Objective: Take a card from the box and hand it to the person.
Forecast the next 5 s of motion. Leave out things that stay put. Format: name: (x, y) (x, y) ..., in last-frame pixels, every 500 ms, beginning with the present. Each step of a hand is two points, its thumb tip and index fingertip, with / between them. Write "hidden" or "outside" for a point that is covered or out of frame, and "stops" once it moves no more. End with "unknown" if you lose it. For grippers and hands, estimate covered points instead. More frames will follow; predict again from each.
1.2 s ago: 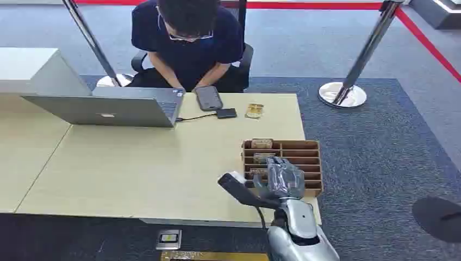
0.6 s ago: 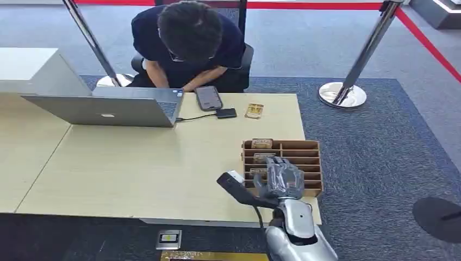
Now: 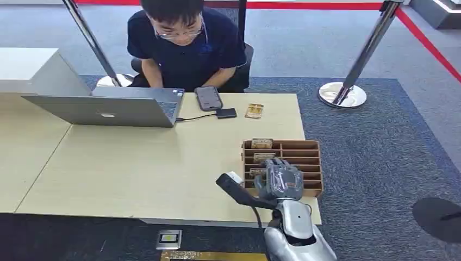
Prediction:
gold patterned card: (260, 173) (260, 174) hidden hidden hidden hidden hidden hidden hidden hidden (254, 109)
five-fingered robot hand: (257, 177)/(267, 161) (256, 177)/(263, 163) (256, 176)/(260, 165) (255, 170)/(258, 160) (253, 161)/(256, 152) (249, 150)/(252, 142) (238, 115)/(241, 105) (224, 104)/(226, 93) (215, 110)/(226, 86) (207, 120)/(230, 80) (336, 158)/(365, 112)
human hand on the left: outside (175, 77)/(180, 84) (176, 59)/(183, 67) (179, 48)/(187, 57) (182, 51)/(189, 60) (183, 56)/(185, 65) (179, 71)/(178, 79) (177, 75)/(178, 83) (176, 66)/(176, 74) (174, 55)/(174, 63) (168, 61)/(168, 69)
human hand on the right: outside (171, 76)/(165, 83) (170, 58)/(165, 65) (172, 48)/(166, 56) (175, 51)/(169, 60) (183, 54)/(179, 66) (218, 76)/(214, 89) outside outside (249, 90)/(262, 99) (239, 120)/(254, 124)

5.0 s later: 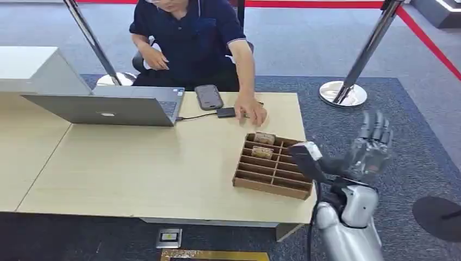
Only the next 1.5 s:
human hand on the left: (168, 61)/(168, 69) (161, 66)/(161, 73) (153, 81)/(145, 90) (153, 82)/(143, 91)
human hand on the right: (239, 120)/(254, 124) (232, 144)/(241, 149) (205, 69)/(209, 74) (205, 77)/(210, 83)

